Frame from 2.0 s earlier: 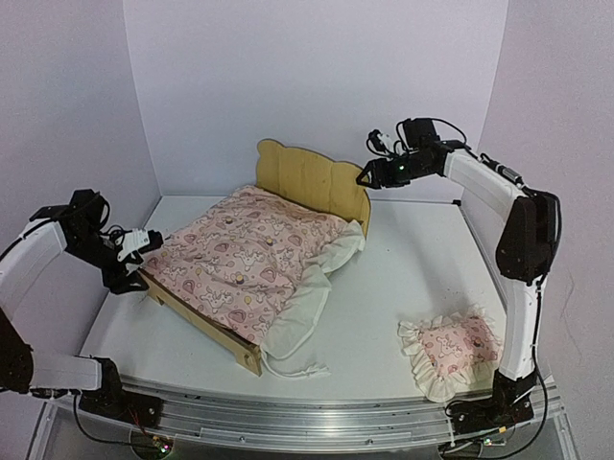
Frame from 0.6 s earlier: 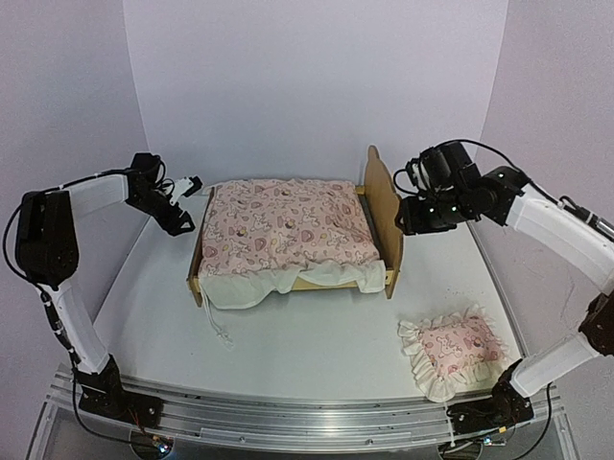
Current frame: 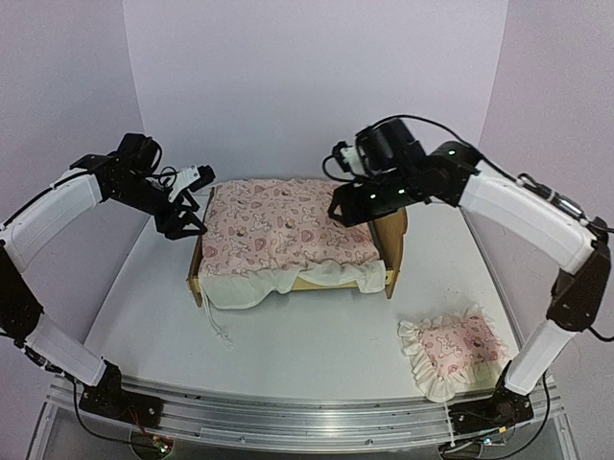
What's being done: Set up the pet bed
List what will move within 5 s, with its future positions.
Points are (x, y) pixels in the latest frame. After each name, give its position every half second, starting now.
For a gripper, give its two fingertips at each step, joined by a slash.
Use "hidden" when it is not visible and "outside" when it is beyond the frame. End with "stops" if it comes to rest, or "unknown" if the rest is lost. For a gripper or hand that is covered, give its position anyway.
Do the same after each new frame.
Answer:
robot's left gripper: (197, 209)/(205, 231) (202, 233)/(211, 253) (202, 240)/(213, 257) (193, 240)/(199, 260) (204, 292)/(208, 309) (220, 289)/(233, 296) (215, 315)/(228, 318) (227, 312)/(227, 312) (218, 297)/(218, 297) (199, 297)/(208, 297) (192, 304)/(203, 303)
robot's right gripper: (329, 215)/(346, 211) (262, 279)/(278, 274) (261, 274)/(261, 274) (263, 241)/(263, 241) (273, 232)/(273, 232) (277, 236)/(277, 236) (275, 225)/(275, 225) (276, 227)/(276, 227) (299, 227)/(314, 225) (217, 326)/(234, 314) (225, 329)/(235, 324)

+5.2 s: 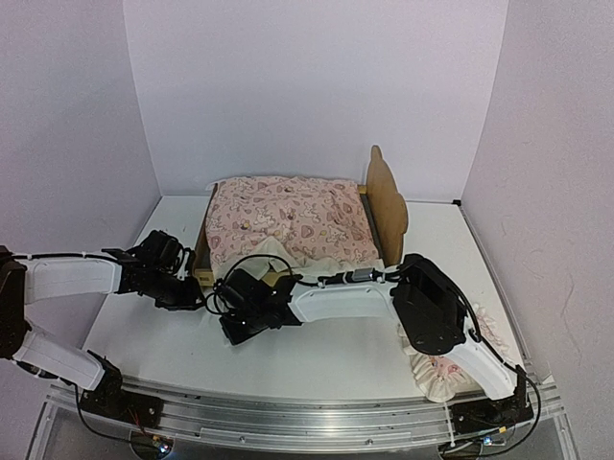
robot's left gripper: (194, 303)/(204, 302) (204, 309)/(215, 308) (209, 309)/(221, 308) (215, 278)/(225, 285) (222, 265)/(229, 277) (226, 261)/(226, 261) (211, 263)/(211, 263) (199, 282)/(199, 282) (196, 285)/(196, 285) (200, 257)/(200, 257) (213, 236)/(213, 236)
robot's right gripper: (228, 332)/(234, 330) (230, 320)/(230, 320) (223, 277)/(223, 277) (233, 259)/(233, 259) (230, 255)/(230, 255) (232, 252)/(232, 252) (271, 263)/(271, 263) (255, 328)/(268, 320) (245, 256)/(262, 243) (268, 252)/(268, 252) (282, 217)/(283, 217)

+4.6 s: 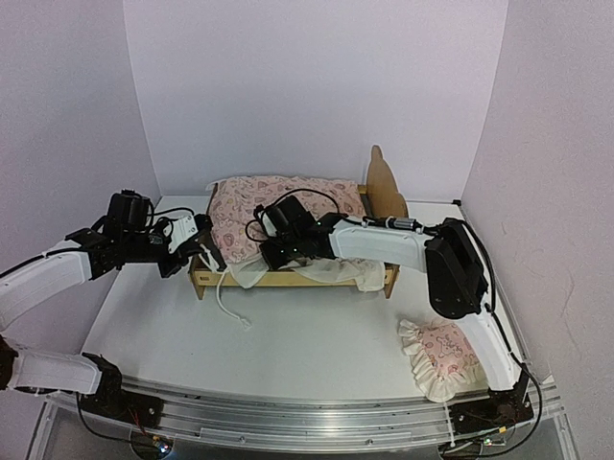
robot's left gripper: (201, 249)/(201, 249) (216, 240)/(216, 240) (220, 246)/(223, 268) (205, 225)/(209, 242) (214, 251)/(225, 258) (220, 263)/(231, 268) (224, 267)/(229, 269) (225, 253)/(225, 253) (230, 232)/(230, 232) (230, 252)/(230, 252) (228, 259)/(228, 259)
robot's right gripper: (270, 252)/(271, 252) (282, 215)/(282, 215) (284, 224)/(284, 224) (283, 226)/(284, 226) (283, 229)/(283, 229) stops

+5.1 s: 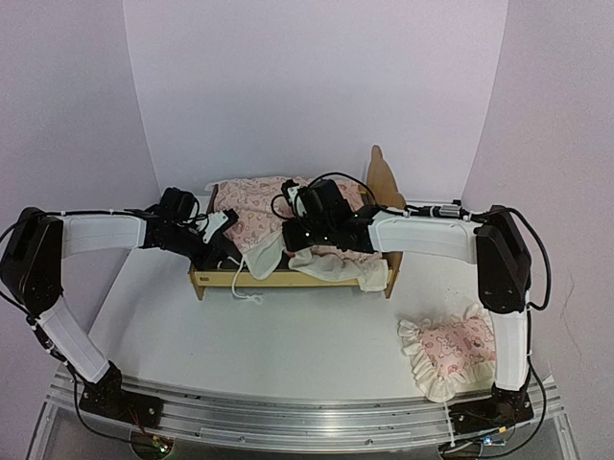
wooden pet bed frame: (300, 231) (300, 231) (300, 232) (300, 232) (300, 232) (304, 230) (309, 224) stops
pink ruffled mattress with ties: (299, 229) (299, 229) (298, 230) (296, 231) (294, 232) (295, 229) (300, 221) (303, 216) (301, 217) (298, 219) (296, 220)
robot's left gripper: (226, 257)/(226, 257) (235, 265)/(235, 265) (226, 260)/(230, 266) (219, 253)/(223, 267) (218, 274)/(218, 291) (222, 287)/(222, 288) (232, 266)/(232, 267) (237, 261)/(238, 262) (239, 261)/(239, 262) (238, 273)/(238, 274) (230, 265)/(229, 278)
robot's right gripper: (287, 231)/(287, 231) (286, 231)/(287, 231) (284, 233)/(284, 232) (271, 246)/(277, 245) (273, 249)/(290, 244) (275, 305)/(285, 293) (248, 306)/(257, 297) (242, 278)/(251, 272) (263, 301)/(263, 301) (259, 313)/(259, 313) (260, 315)/(260, 315)

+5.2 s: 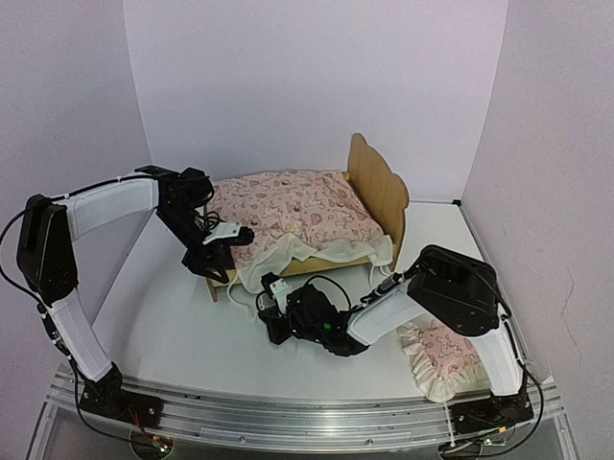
wooden pet bed frame: (307, 222) (307, 222) (307, 223) (303, 225) (290, 231) (282, 235) (282, 235) (284, 231) (290, 219) stops
pink ruffled mattress with ties: (296, 220) (296, 220) (296, 220) (291, 223) (278, 231) (269, 238) (269, 239) (271, 234) (280, 218) stops
robot's left gripper: (232, 266)/(227, 281) (244, 264)/(242, 276) (243, 263)/(243, 264) (222, 260)/(222, 261) (202, 270)/(202, 270) (185, 276)/(183, 282) (215, 276)/(205, 295) (213, 291)/(211, 300) (238, 263)/(237, 269) (204, 245)/(215, 256) (179, 300)/(195, 295)
robot's right gripper: (260, 315)/(261, 315) (262, 314)/(262, 314) (266, 317)/(266, 317) (268, 324)/(268, 324) (259, 326)/(259, 326) (257, 328)/(257, 328) (255, 341)/(255, 341) (263, 329)/(263, 329) (278, 300)/(278, 300) (256, 310)/(256, 310) (243, 298)/(243, 298)

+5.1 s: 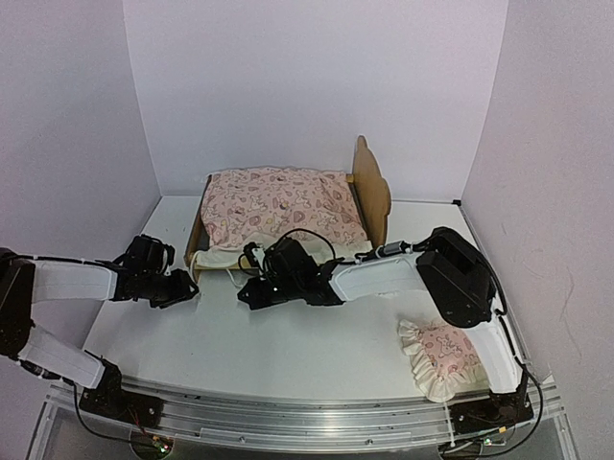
robot's left gripper: (181, 295)/(196, 290) (184, 294)/(196, 290) (191, 290)/(196, 288) (216, 292)/(216, 292) (211, 307)/(218, 306) (192, 277)/(206, 272) (212, 298)/(216, 297) (206, 294)/(206, 294) (199, 286)/(199, 286) (202, 286)/(202, 286) (205, 298)/(205, 298)
robot's right gripper: (240, 298)/(240, 298) (237, 300)/(237, 300) (237, 301)/(238, 301) (238, 320)/(238, 320) (227, 311)/(227, 311) (212, 301)/(212, 301) (203, 310)/(203, 310) (206, 307)/(206, 307) (216, 306)/(226, 303) (213, 308)/(224, 302) (229, 313)/(229, 313)

